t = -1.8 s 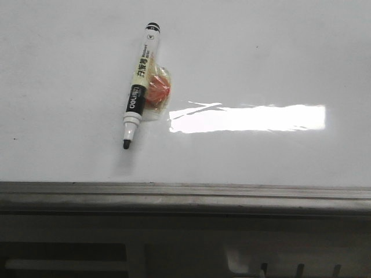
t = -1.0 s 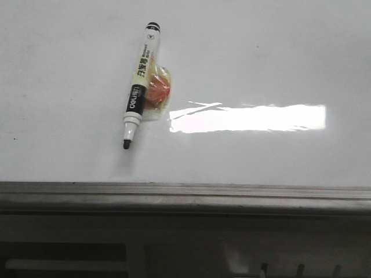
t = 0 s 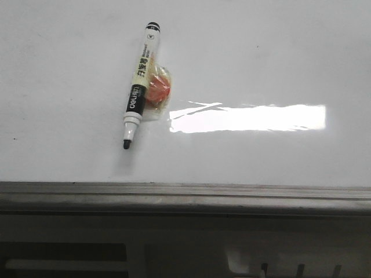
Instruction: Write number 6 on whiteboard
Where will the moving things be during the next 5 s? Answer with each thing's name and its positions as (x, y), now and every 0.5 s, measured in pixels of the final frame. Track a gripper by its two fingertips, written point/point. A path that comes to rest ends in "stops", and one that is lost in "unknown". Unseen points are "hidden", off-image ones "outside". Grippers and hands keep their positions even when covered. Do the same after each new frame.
whiteboard marker with taped red magnet: (145, 85) (145, 85) (145, 85) (145, 85) (158, 82) (180, 77) (202, 72) (202, 65) (201, 61) (211, 67) (267, 58)
left gripper: outside outside outside (142, 104)/(96, 115) (141, 113)/(105, 113) (140, 128)/(120, 109) (138, 144)/(134, 105) (141, 133)/(138, 96) (142, 128)/(139, 91) (135, 111)/(128, 78) (140, 16)/(122, 0)
right gripper: outside outside outside outside outside outside (369, 26)/(370, 14) (238, 42)/(252, 34) (135, 56)/(158, 50) (160, 56)/(184, 50) (219, 41)/(241, 35)

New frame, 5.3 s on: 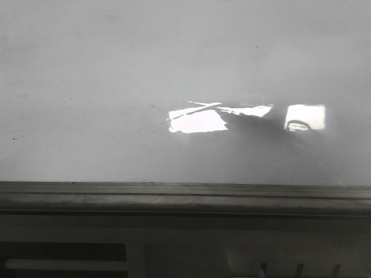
whiteboard marker with taped red magnet: hidden (283, 0) (290, 6) (284, 47) (310, 95) (292, 64) (297, 32) (268, 55) (213, 114) (213, 115) (225, 75)
left gripper: outside outside outside outside outside outside outside outside (186, 193)/(166, 135) (208, 194)/(178, 141) (227, 169)/(189, 111)
right gripper: outside outside outside (261, 34)/(277, 33) (283, 85)/(299, 82) (267, 53)/(282, 51) (274, 21)/(291, 19) (233, 48)/(255, 41) (157, 107)/(186, 95) (156, 100)/(188, 91) (156, 39)/(200, 27)

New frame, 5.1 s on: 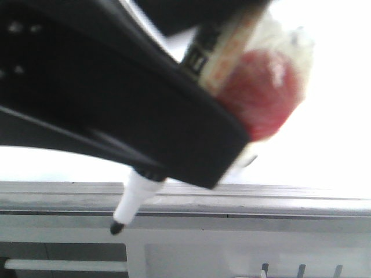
whiteboard marker with taped red magnet: (228, 65) (146, 20) (157, 49) (168, 78) (168, 85) (170, 96) stops
left gripper: (231, 163)/(191, 103) (166, 53)/(144, 46) (174, 80)/(171, 47) (183, 107)/(199, 47) (173, 82)/(155, 51) (158, 45)/(90, 56) outside outside outside outside outside

